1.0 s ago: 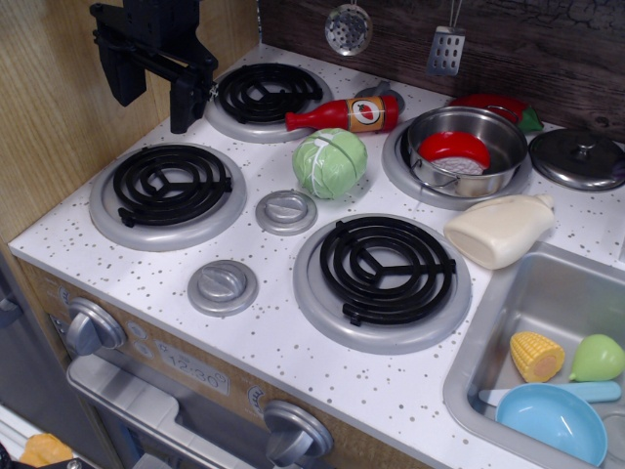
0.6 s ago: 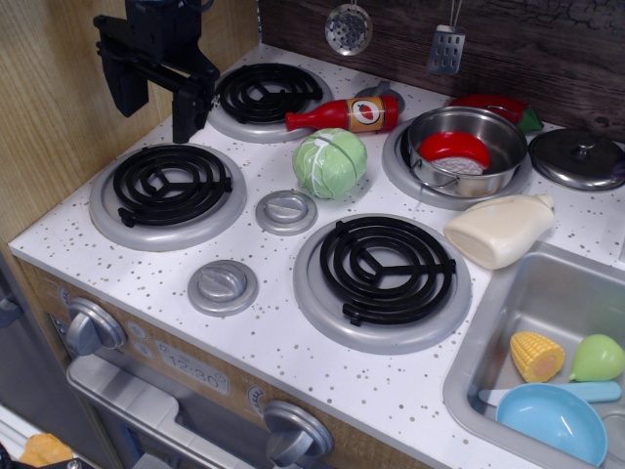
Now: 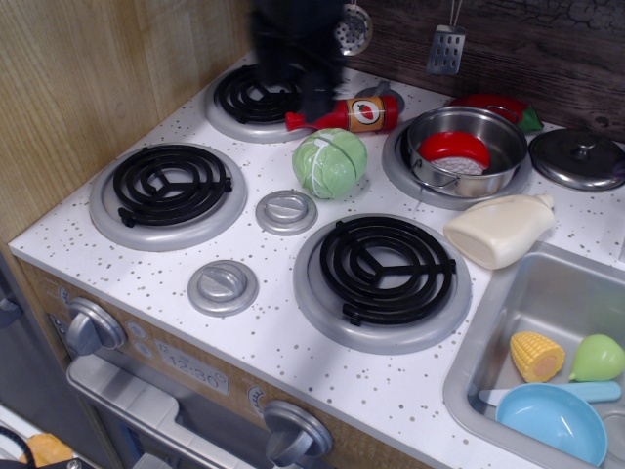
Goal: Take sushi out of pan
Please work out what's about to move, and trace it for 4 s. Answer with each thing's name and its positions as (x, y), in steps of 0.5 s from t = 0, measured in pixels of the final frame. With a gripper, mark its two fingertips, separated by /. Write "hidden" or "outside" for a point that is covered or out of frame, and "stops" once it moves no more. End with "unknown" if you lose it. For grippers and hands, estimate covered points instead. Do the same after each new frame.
red and white sushi: (454, 154) (454, 154) (454, 154) (452, 155) (450, 155) (435, 108) (422, 85) (403, 208) (412, 232)
silver pan: (467, 151) (467, 151) (467, 151) (464, 152) (462, 152) (452, 147) stops
black robot gripper: (273, 83)/(311, 118) (376, 66)/(402, 114) (422, 93)/(442, 142) (432, 118)/(449, 159) (441, 143)/(456, 177) (430, 99)/(441, 130) (420, 79)/(434, 111) (400, 206)/(419, 237) (408, 229)/(433, 259)

